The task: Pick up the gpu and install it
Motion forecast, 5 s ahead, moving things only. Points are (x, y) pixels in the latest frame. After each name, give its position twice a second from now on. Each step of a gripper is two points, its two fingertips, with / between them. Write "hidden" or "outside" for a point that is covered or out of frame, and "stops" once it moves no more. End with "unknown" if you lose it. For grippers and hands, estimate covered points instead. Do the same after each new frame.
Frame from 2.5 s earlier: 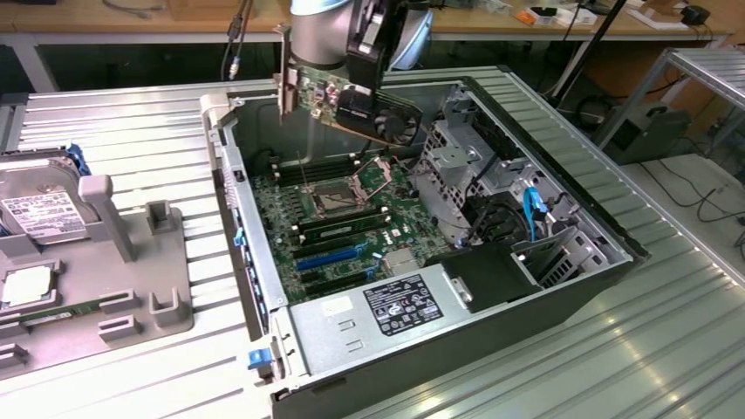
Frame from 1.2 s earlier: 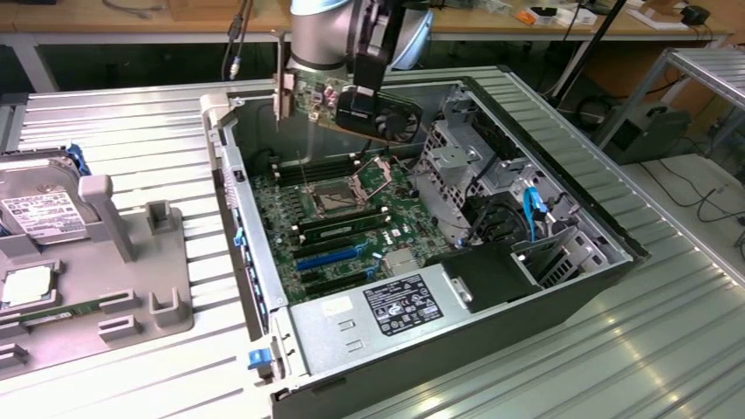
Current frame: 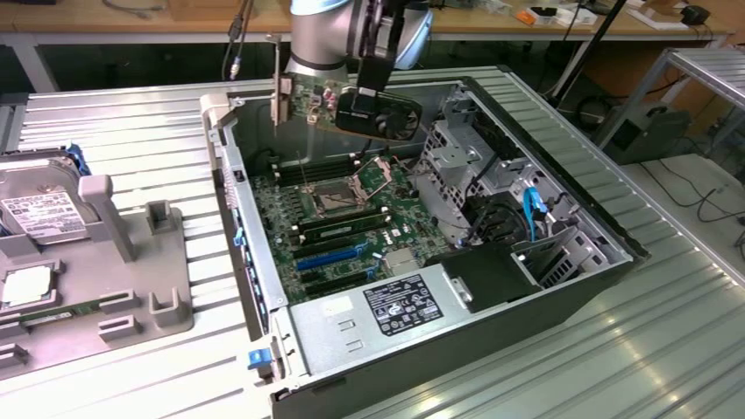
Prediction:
graphics card: (347, 106) (346, 107) (346, 108) (346, 110) (345, 111) (345, 113) (343, 114) (343, 116) (343, 118) (343, 121) (343, 125)

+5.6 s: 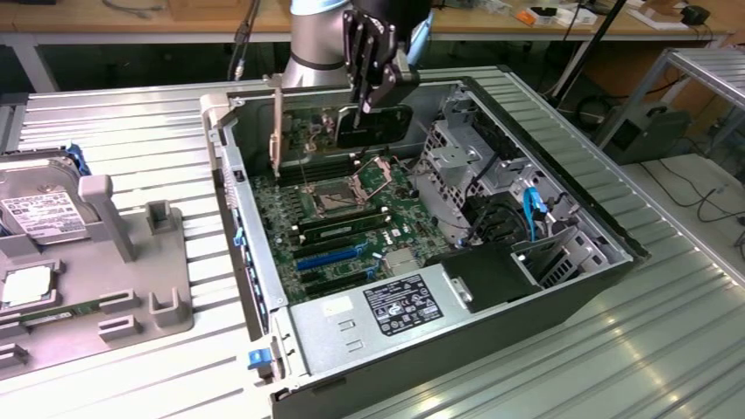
graphics card: (342, 129) (343, 133) (343, 138) (343, 142) (343, 146) (342, 149) (342, 153) (341, 156) (341, 158) stops
gripper: (356, 112)/(361, 122) (358, 115)/(363, 124) (357, 119)/(362, 128) (356, 126)/(361, 135) (355, 131)/(360, 141) (354, 136)/(359, 145) (354, 140)/(359, 150) (354, 140)/(359, 150) (354, 140)/(359, 150) (353, 146)/(357, 156) (352, 148)/(357, 157)

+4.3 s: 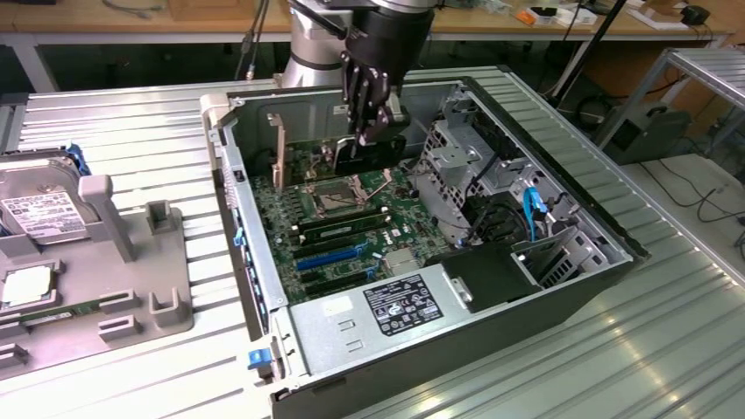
graphics card: (341, 159) (341, 162) (341, 166) (343, 171) (344, 176) (344, 184) (345, 191) (345, 198) (345, 205) (343, 212) (341, 219)
gripper: (353, 142)/(358, 152) (352, 148)/(357, 157) (352, 148)/(357, 157) (353, 152)/(358, 161) (356, 158)/(361, 168) (359, 167)/(364, 176) (359, 175)/(364, 185) (357, 184)/(362, 194) (355, 190)/(360, 200) (354, 197)/(359, 207) (352, 205)/(357, 216)

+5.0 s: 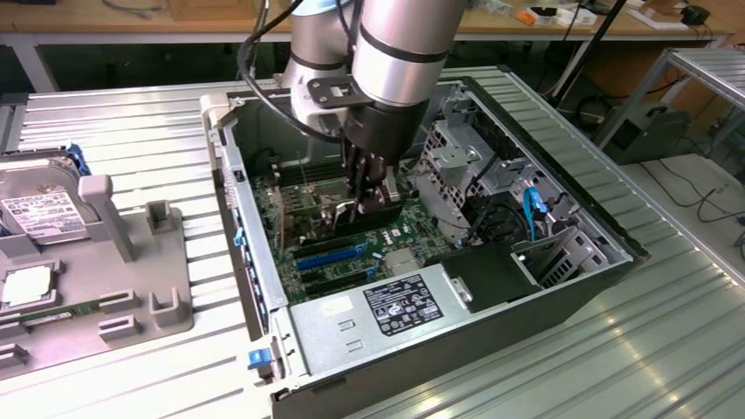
graphics card: (341, 219) (338, 224) (333, 229) (327, 234) (322, 236) (322, 239) stops
gripper: (352, 205)/(357, 216) (350, 210)/(354, 220) (347, 217)/(351, 227) (339, 222)/(343, 233) (335, 226)/(340, 236) (335, 227)/(339, 237) stops

